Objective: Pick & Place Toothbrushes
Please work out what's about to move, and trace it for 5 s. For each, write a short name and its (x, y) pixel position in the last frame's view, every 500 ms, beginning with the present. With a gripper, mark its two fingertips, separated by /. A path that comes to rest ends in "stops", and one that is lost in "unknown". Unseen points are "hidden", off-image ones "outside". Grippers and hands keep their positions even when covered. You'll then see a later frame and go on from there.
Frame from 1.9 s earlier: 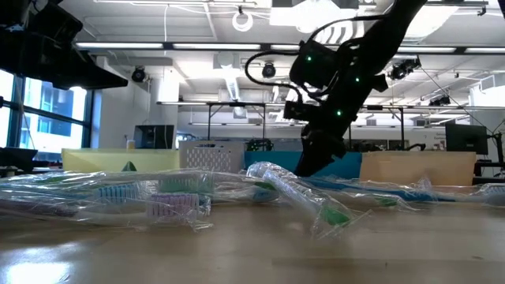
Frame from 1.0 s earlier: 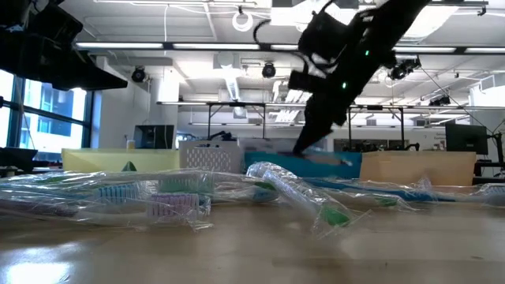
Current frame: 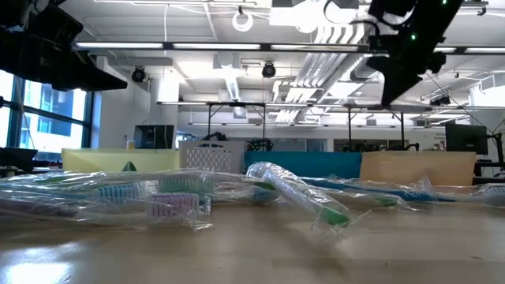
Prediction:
wrapped pale toothbrush: (388, 107) (410, 136) (409, 143) (409, 149) hidden hidden hidden hidden hidden hidden hidden
robot's right gripper: (387, 106)/(387, 106) (404, 135)/(404, 135) (408, 144)/(408, 144) (408, 152)/(408, 152) (403, 151)/(407, 150) (389, 145)/(396, 144) (350, 129)/(352, 131) (345, 117)/(345, 118) (356, 75)/(356, 75) (400, 101)/(400, 101) (435, 136)/(435, 136)

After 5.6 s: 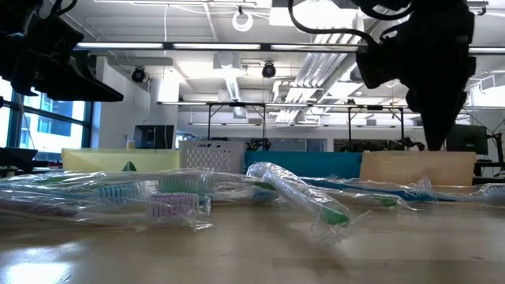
wrapped blue toothbrush: (442, 194) (442, 194) (442, 194) (442, 195) (413, 158) (384, 122) (347, 87) (326, 90) (313, 108) (306, 136) hidden
robot's right gripper: (433, 146)/(435, 152) (439, 163)/(440, 167) (464, 213)/(460, 211) (462, 213)/(461, 213) (455, 187)/(455, 187) (417, 138)/(417, 138) (362, 95)/(362, 95) (337, 96)/(337, 96) (322, 117)/(322, 117) (318, 146)/(318, 146) (318, 156)/(318, 156)

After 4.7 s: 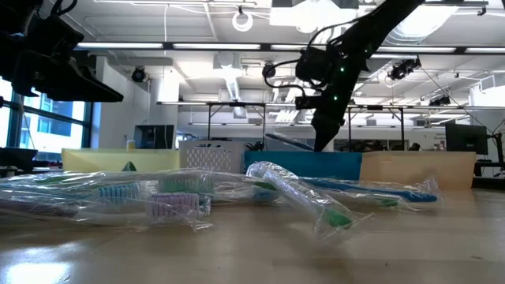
robot's left gripper: (122, 100)/(117, 101) (122, 100)/(117, 101) (122, 100)/(117, 101) (122, 100)/(117, 101) (122, 100)/(117, 101) (122, 100)/(117, 101) (122, 99)/(117, 99) (123, 98)/(118, 97) (125, 94)/(120, 91) (127, 85)/(124, 81) (127, 85)/(124, 82)
robot's right gripper: (317, 153)/(317, 153) (318, 156)/(318, 156) (319, 154)/(320, 152) (317, 120)/(317, 120) (341, 100)/(341, 100) (356, 98)/(356, 98) (342, 83)/(342, 83) (336, 58)/(336, 58) (337, 63)/(337, 63) (350, 80)/(350, 80) (408, 63)/(408, 63)

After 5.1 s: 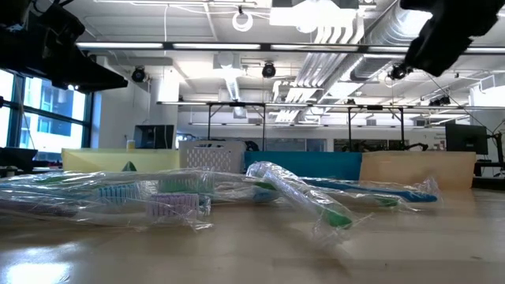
wrapped green and white toothbrush: hidden hidden hidden hidden hidden (488, 201) (486, 194) (403, 90) (332, 27) (287, 33) (262, 51)
robot's left gripper: (127, 85)/(124, 82) (127, 85)/(123, 82) (128, 86)/(125, 83) (128, 86)/(125, 83) (127, 86)/(124, 84) (127, 89)/(124, 86) (126, 90)/(123, 88) (128, 83)/(125, 80) (132, 50)/(128, 45) (140, 53)/(137, 50) (160, 70)/(162, 68)
robot's right gripper: (424, 58)/(424, 58) outside outside outside outside outside outside (472, 95)/(471, 95) (352, 69)/(352, 69) (312, 71)/(312, 71) (277, 99)/(277, 99)

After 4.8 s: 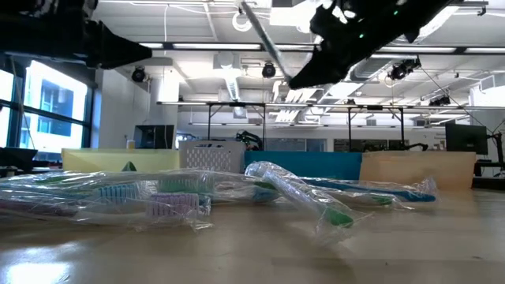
wrapped green and white toothbrush: (267, 43) (255, 63) (252, 51) (251, 48) (250, 49) (250, 49) (249, 48) (249, 54) (241, 68) (227, 90) (217, 110)
robot's left gripper: (154, 56)/(153, 54) (169, 75)/(171, 72) (201, 66)/(201, 63) (230, 33)/(230, 29) (248, 31)/(248, 26) (251, 26)/(251, 21) (251, 25)/(251, 24) (251, 30)/(251, 30) (243, 45)/(243, 45) (224, 73)/(225, 73) (217, 91)/(217, 90)
robot's right gripper: (288, 87)/(288, 88) (269, 101)/(269, 101) (263, 91)/(264, 91) (262, 89)/(262, 89) (262, 90)/(262, 90) (263, 92)/(263, 93) (263, 93)/(263, 93) (262, 93)/(265, 95) (286, 81)/(289, 87) (303, 70)/(304, 75) (303, 74)/(305, 77)

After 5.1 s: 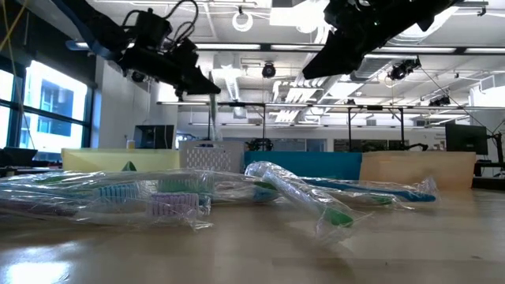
wrapped green and white toothbrush: (215, 114) (222, 134) (219, 140) (218, 146) hidden hidden hidden hidden hidden hidden hidden
robot's left gripper: (220, 94)/(220, 94) (228, 119)/(228, 118) (222, 123)/(227, 121) (223, 110)/(230, 111) (230, 101)/(236, 102) (236, 103)/(239, 104) (217, 79)/(218, 80) (196, 69)/(193, 67) (182, 75)/(177, 68) (170, 75)/(159, 58) (170, 81)/(163, 64)

